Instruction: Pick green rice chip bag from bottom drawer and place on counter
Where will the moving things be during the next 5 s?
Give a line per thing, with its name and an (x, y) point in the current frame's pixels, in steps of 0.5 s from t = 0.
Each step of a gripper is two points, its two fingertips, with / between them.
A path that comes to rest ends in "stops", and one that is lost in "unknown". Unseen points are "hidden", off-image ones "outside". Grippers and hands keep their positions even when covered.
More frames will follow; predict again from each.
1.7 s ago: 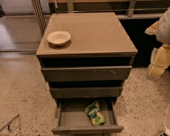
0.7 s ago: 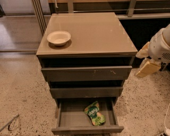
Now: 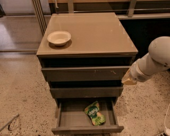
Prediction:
robot gripper with yellow fingers: (123, 83)/(122, 81) (122, 85)/(122, 82) (121, 95)/(120, 92) (114, 106)/(113, 104) (112, 112)/(110, 110) (110, 114)/(109, 112) (109, 114)/(108, 111) (105, 115)/(104, 112) (102, 117)/(101, 113) (101, 118)/(100, 114) (101, 119)/(100, 115)

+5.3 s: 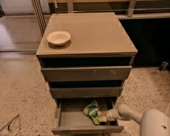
green rice chip bag: (94, 113) (95, 112) (96, 112) (94, 114) (93, 115) (93, 115) (93, 116) (93, 116) (91, 115) (90, 113) (90, 114)
robot gripper with yellow fingers: (99, 120)/(99, 113) (96, 121)/(100, 111) (95, 122)/(100, 110) (95, 120)/(97, 111) (95, 119)/(96, 113) (95, 118)/(96, 115) (95, 118)/(96, 115) (95, 117)/(96, 114) (94, 115)/(95, 112) (94, 114)/(95, 111) (94, 114)/(95, 111)

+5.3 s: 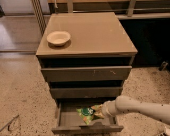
green rice chip bag: (90, 114) (90, 111) (92, 102) (96, 91) (100, 80) (99, 78) (99, 68) (98, 56) (99, 49) (99, 43) (100, 39)
robot gripper with yellow fingers: (94, 114)/(95, 111) (94, 111)/(95, 108) (97, 102)/(98, 99) (101, 91)/(102, 88) (105, 79)/(105, 77) (104, 77)/(105, 74) (103, 66)/(104, 63) (103, 54)/(104, 51) (103, 47)/(105, 44) (104, 40)/(105, 37) (104, 36)/(105, 33)

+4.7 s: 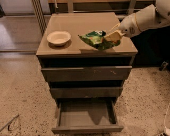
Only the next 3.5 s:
green rice chip bag: (100, 40) (100, 38) (101, 37) (102, 37) stops
robot gripper with yellow fingers: (104, 38)/(105, 35) (104, 36)/(106, 33) (105, 35)/(106, 32) (105, 34)/(106, 32) (104, 34)/(106, 32) (104, 35)/(107, 31) (101, 39)/(109, 29) (100, 43)/(113, 25)

